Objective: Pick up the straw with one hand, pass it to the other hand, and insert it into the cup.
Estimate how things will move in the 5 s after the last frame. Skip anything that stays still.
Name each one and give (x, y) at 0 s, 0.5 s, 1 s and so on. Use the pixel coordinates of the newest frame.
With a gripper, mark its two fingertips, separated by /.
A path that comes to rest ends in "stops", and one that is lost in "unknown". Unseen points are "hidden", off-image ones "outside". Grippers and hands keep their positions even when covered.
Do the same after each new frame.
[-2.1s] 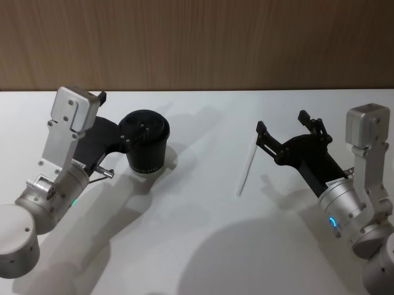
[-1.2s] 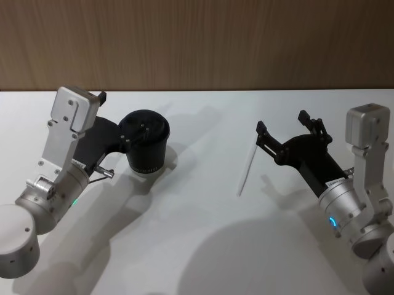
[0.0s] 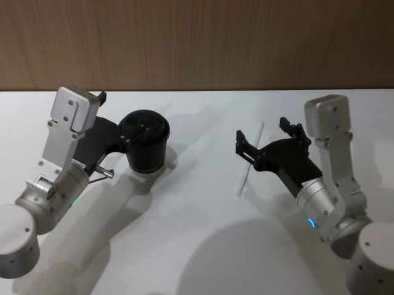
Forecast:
white straw: (251, 158) (251, 158) (251, 158) (251, 158) (251, 158) (251, 158) (251, 158) (251, 158) (252, 157) (248, 156) (247, 144)
robot's right gripper: (240, 134)/(282, 121) (237, 146)/(278, 133) (241, 156)/(281, 145) (240, 158)/(278, 149) (241, 159)/(278, 150) (240, 162)/(277, 153) (239, 166)/(275, 156) (240, 168)/(273, 159) (246, 169)/(263, 164) (253, 170)/(255, 170) (256, 168)/(257, 168)

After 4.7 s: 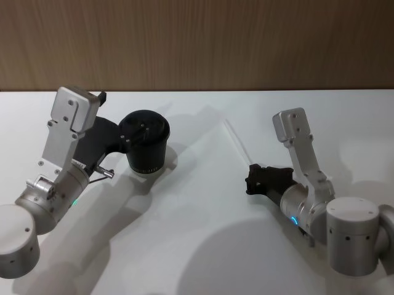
white straw: (246, 155) (248, 136) (248, 115) (242, 86) (229, 74) (215, 62) (187, 63) (168, 63) (166, 62) (167, 60) (168, 58)
robot's left gripper: (104, 94)/(145, 115) (104, 94)/(145, 115) (104, 94)/(145, 115) (104, 94)/(145, 115) (104, 94)/(145, 115) (104, 94)/(145, 115) (104, 94)/(145, 115) (104, 94)/(145, 115) (104, 94)/(145, 115) (106, 91)/(147, 112) (112, 72)/(155, 91)
robot's right gripper: (254, 170)/(255, 170) (257, 161)/(259, 161) (260, 132)/(261, 131) (256, 103)/(258, 102) (248, 88)/(249, 87) (234, 84)/(235, 83) (208, 90)/(209, 89) (192, 90)/(192, 89) (191, 83)/(191, 82) (191, 80)/(192, 79) (191, 79)/(192, 78)

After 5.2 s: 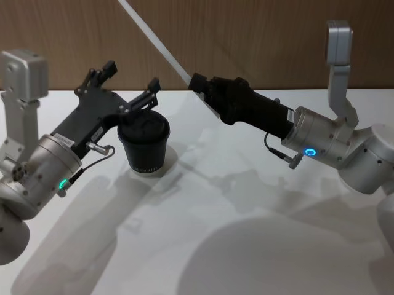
robot's left gripper: (114, 62)/(156, 79) (111, 48)/(151, 61) (113, 47)/(148, 56) (119, 49)/(147, 53) (130, 47)/(153, 46) (142, 45)/(163, 42) (150, 42)/(170, 38) (158, 37)/(176, 33) (164, 33)/(174, 30) (165, 34)/(167, 33) (163, 35)/(163, 35)

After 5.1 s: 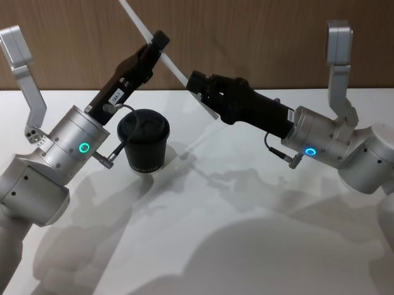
white straw: (164, 57) (159, 58) (145, 59) (131, 58) (120, 58) (121, 58) (121, 58) (122, 60) (122, 63) (124, 69) (124, 76)
robot's left gripper: (162, 35)/(163, 35) (159, 35)/(159, 35) (146, 36)/(147, 36) (126, 30)/(127, 30) (125, 39)/(126, 39) (126, 47)/(127, 48) (126, 46)/(127, 47) (127, 46)/(128, 47) (127, 47)/(128, 48) (129, 53)/(131, 54) (129, 60)/(131, 61)
robot's right gripper: (189, 80)/(191, 76) (183, 84)/(192, 69) (181, 90)/(196, 66) stops

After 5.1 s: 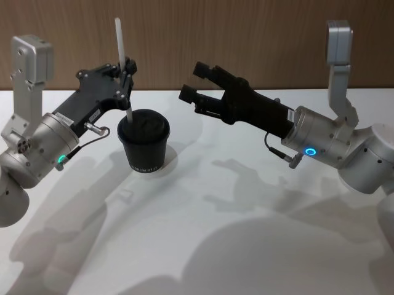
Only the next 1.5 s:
white straw: (124, 77) (131, 108) (134, 112) (132, 114)
robot's left gripper: (129, 61)/(132, 63) (123, 67)/(141, 76) (112, 73)/(148, 90) (108, 82)/(146, 99)
robot's right gripper: (181, 90)/(196, 66) (181, 90)/(196, 66) (183, 96)/(199, 70) (185, 112)/(202, 85)

